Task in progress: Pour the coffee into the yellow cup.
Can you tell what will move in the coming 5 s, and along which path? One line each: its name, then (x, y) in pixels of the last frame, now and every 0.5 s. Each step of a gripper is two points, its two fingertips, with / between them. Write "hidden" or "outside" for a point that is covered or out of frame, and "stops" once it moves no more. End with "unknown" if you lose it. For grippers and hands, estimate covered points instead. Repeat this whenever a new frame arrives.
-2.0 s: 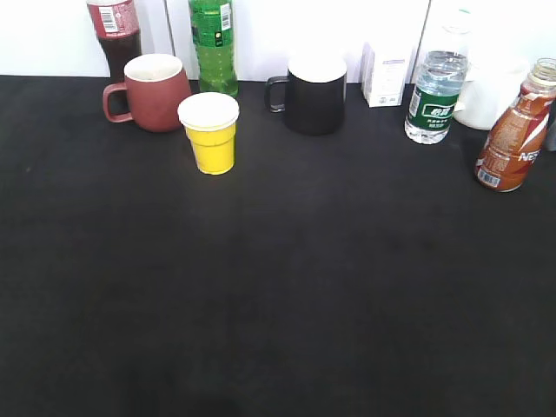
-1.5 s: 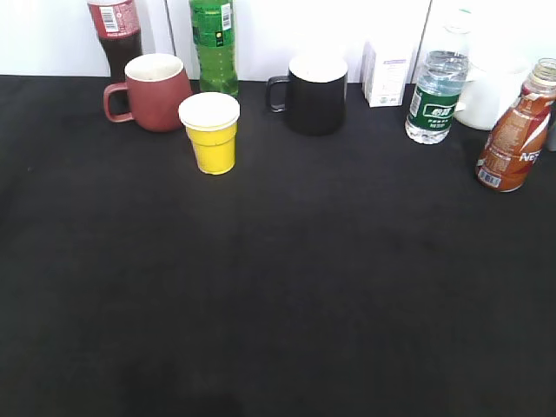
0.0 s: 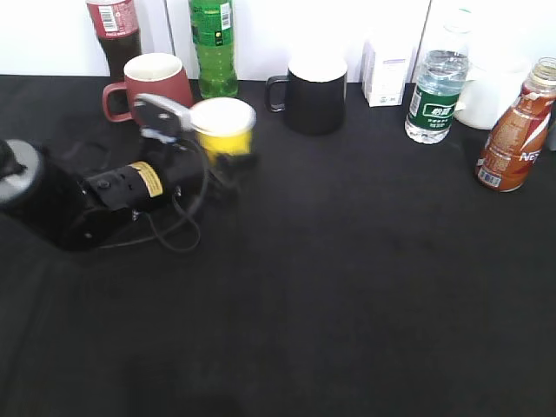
yellow paper cup: (224, 137) (289, 147) (338, 155) (338, 155) (338, 155) (342, 156) (365, 165) (387, 173) (401, 180) (403, 190) (404, 195)
brown Nescafe coffee bottle: (517, 129) (517, 129) (517, 129) (519, 127) (521, 124) (521, 120) (512, 109) (503, 98) (497, 90) (499, 89) (500, 87)
robot's left gripper: (234, 149)/(256, 160) (351, 167)/(367, 192) (351, 167)/(367, 192) (351, 167)/(367, 192) (351, 167)/(367, 192) (351, 167)/(367, 192) (353, 165)/(369, 190) (412, 191)/(430, 224) (412, 192)/(430, 224) (415, 208)/(430, 243) (415, 209)/(430, 244)
robot's right gripper: outside outside outside (554, 154)/outside (489, 161)/(545, 160) (485, 160)/(528, 160) (465, 126)/(509, 106) (471, 108)/(505, 56) (482, 106)/(502, 51) (488, 103)/(505, 48) (491, 92)/(507, 37)

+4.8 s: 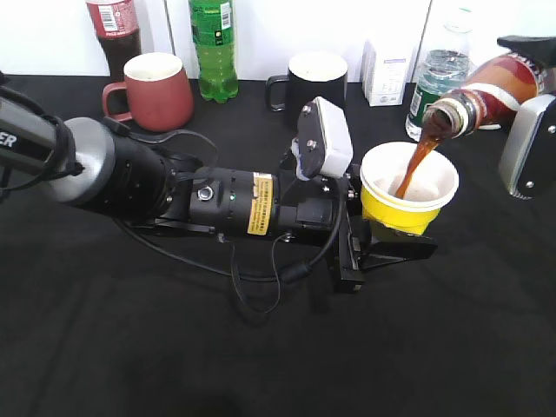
yellow paper cup: (404, 195) (404, 195) (403, 191) (358, 175) (258, 152) (177, 133) stops
brown Nescafe coffee bottle: (500, 89) (499, 87) (486, 99) (479, 103) (498, 80) (514, 61) (515, 60) (518, 64) (509, 98) (500, 132) (500, 133)
robot's left gripper: (416, 209)/(430, 245) (415, 210)/(430, 245) (415, 210)/(430, 245) (374, 174)/(390, 202) (220, 135)/(236, 150) (189, 138)/(210, 149) (185, 141)/(212, 155) (153, 165)/(187, 181) (130, 127)/(166, 148) (129, 168)/(169, 184) (7, 90)/(55, 96)
robot's right gripper: (491, 99)/(507, 44) (491, 92)/(506, 37) (491, 92)/(506, 37) (439, 122)/(476, 80) (461, 86)/(504, 72) (459, 91)/(502, 78) (459, 91)/(502, 78) (481, 88)/(524, 85) (463, 162)/(504, 158) (501, 202)/outside outside

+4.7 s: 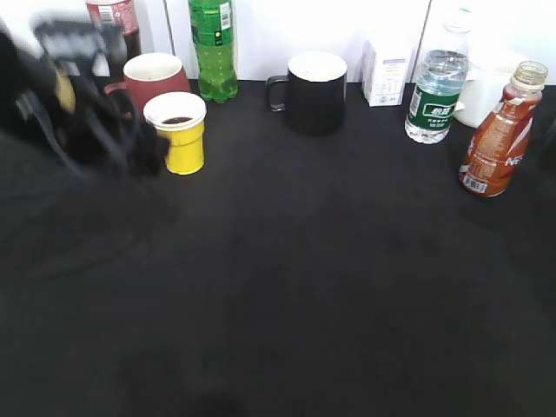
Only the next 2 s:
robot's left gripper: (112, 161)/(153, 166) outside outside stops
robot's right gripper: (551, 166)/outside outside outside stops

